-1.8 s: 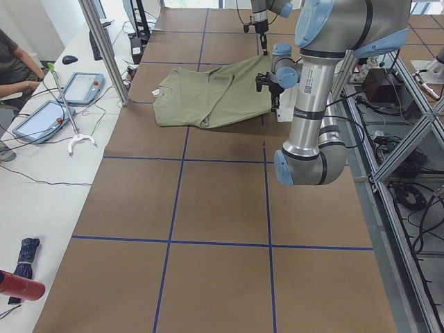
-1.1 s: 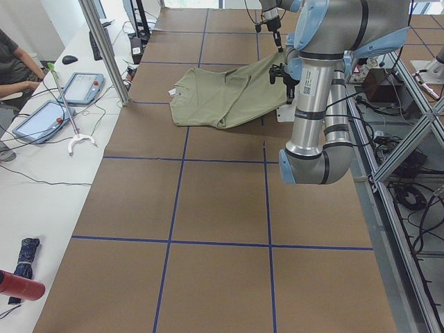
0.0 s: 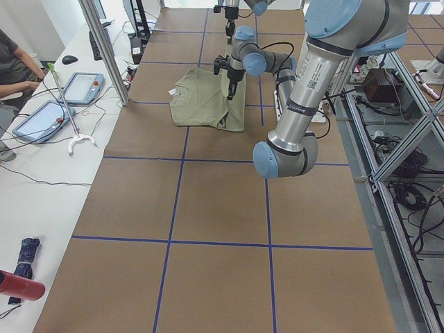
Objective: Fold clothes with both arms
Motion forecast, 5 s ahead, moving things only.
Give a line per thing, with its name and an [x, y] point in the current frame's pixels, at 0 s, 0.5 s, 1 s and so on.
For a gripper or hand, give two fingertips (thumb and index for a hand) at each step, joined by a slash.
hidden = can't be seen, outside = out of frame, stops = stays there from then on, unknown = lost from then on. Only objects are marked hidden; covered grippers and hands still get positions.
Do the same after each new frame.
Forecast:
olive green shirt: [210, 96] [207, 97] [204, 99] stops
robot's left gripper: [228, 100]/[228, 100] [200, 105]/[201, 104] [184, 113]/[184, 112] [181, 120]/[181, 119] [180, 120]/[180, 119] [179, 119]/[180, 118] [179, 119]/[179, 118] [178, 121]/[179, 113] [179, 118]/[181, 106] stops
robot's right gripper: [228, 45]/[229, 45] [207, 48]/[207, 47] [197, 54]/[197, 54] [192, 58]/[192, 58] [191, 58]/[191, 58] [191, 59]/[191, 59] [191, 61]/[193, 59] [191, 60]/[196, 56] [212, 64]/[216, 59] [226, 70]/[229, 64] [228, 73]/[231, 68]

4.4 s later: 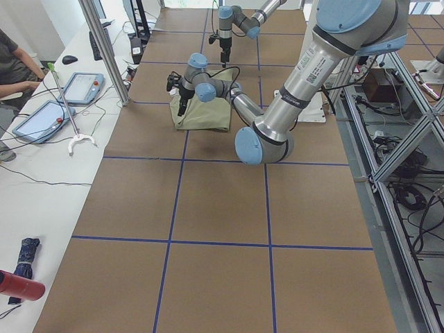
olive green shirt: [202, 100] [202, 100] [202, 100] [205, 99] [219, 94] [228, 92] [237, 89] [243, 88] stops
robot's left gripper: [179, 116]/[182, 104] [180, 116]/[182, 104] [180, 116]/[182, 104] [180, 116]/[182, 104] [180, 116]/[182, 103] [181, 117]/[183, 104] [189, 114]/[191, 102] [211, 116]/[212, 103] [233, 117]/[228, 105] [240, 120]/[234, 110] [239, 121]/[234, 112]
robot's right gripper: [225, 69]/[228, 63] [228, 72]/[231, 67] [230, 73]/[231, 71] [233, 72]/[233, 71] [260, 70]/[260, 70] [287, 71]/[286, 70] [285, 69]/[285, 64] [260, 58]/[263, 54] [249, 54]/[254, 51] stops

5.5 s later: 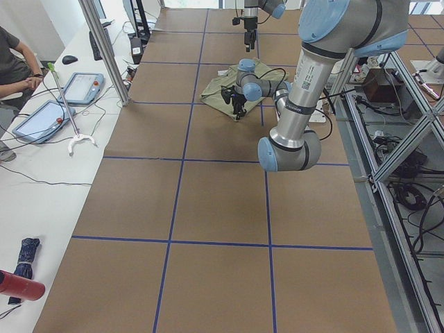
olive green shirt: [243, 88] [242, 88] [235, 92] [227, 96] [219, 98] [213, 99] [207, 100] stops
hand on the right: [28, 79]/[30, 86] [30, 80]/[32, 87] [34, 80]/[36, 85] [37, 79]/[40, 83] stops
robot's left gripper: [238, 120]/[235, 115] [235, 117]/[235, 117] [220, 115]/[220, 115] [200, 117]/[200, 117] [179, 116]/[179, 116] [164, 108]/[164, 108] [157, 109]/[157, 107] [150, 112]/[153, 101] [158, 115]/[162, 103] [168, 115]/[173, 102] [172, 113]/[176, 100]
robot's right gripper: [248, 53]/[252, 51] [248, 53]/[252, 51] [246, 53]/[251, 50] [245, 52]/[250, 49] [245, 52]/[250, 49] [245, 52]/[250, 49] [245, 52]/[250, 49] [239, 56]/[244, 54] [233, 64]/[238, 59] [231, 79]/[234, 72] [238, 88]/[238, 79]

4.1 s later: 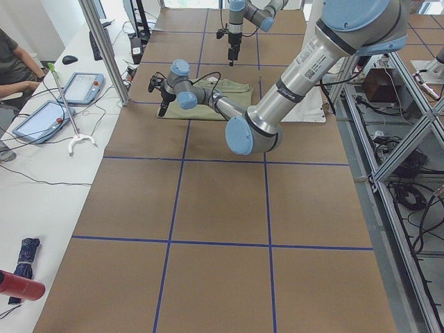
robot's left gripper: [161, 116]/[165, 103] [170, 113]/[174, 100] [172, 113]/[177, 100] [173, 115]/[178, 102] [175, 115]/[179, 102] [176, 115]/[181, 102] stops
robot's right gripper: [232, 67]/[236, 62] [233, 82]/[235, 74] [239, 90]/[239, 80] [243, 93]/[242, 83] [245, 94]/[244, 84] [245, 93]/[244, 83] [245, 90]/[244, 79] [245, 87]/[244, 76] [245, 83]/[245, 72] [241, 80]/[241, 69] [236, 84]/[235, 74]

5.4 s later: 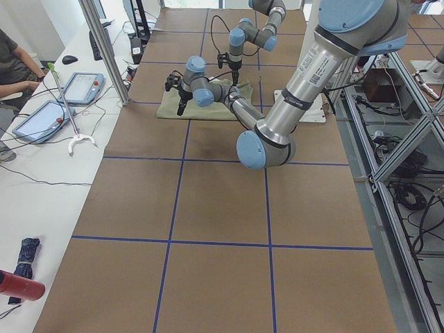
robot's left gripper: [179, 115]/[183, 102] [179, 115]/[183, 102] [179, 115]/[183, 102] [179, 114]/[183, 101] [179, 113]/[184, 101] [180, 113]/[184, 100] [180, 112]/[184, 99] [181, 104]/[186, 91] stops
robot's right gripper: [235, 87]/[234, 76] [237, 90]/[236, 79] [237, 90]/[236, 79] [237, 89]/[236, 78] [235, 84]/[234, 74] [234, 79]/[234, 69] [229, 76]/[229, 66] [220, 81]/[219, 71] [214, 87]/[213, 78] [210, 87]/[210, 77] [209, 86]/[208, 76]

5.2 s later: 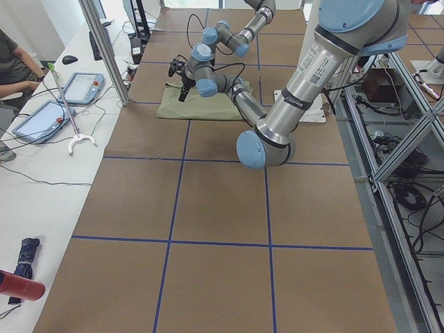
robot's left gripper: [181, 101]/[186, 88] [181, 101]/[186, 88] [180, 101]/[186, 88] [179, 101]/[184, 88] [178, 101]/[184, 88] [180, 101]/[185, 87] [180, 101]/[185, 87] [180, 101]/[185, 87] [180, 101]/[185, 88] [192, 106]/[196, 91] [219, 114]/[218, 99]
robot's right gripper: [208, 85]/[208, 75] [208, 82]/[207, 73] [207, 80]/[206, 71] [201, 81]/[200, 71] [202, 87]/[202, 77] [205, 88]/[204, 78] [204, 86]/[204, 76] [203, 82]/[202, 72] [199, 79]/[199, 69] [202, 72]/[202, 63] [220, 62]/[220, 54]

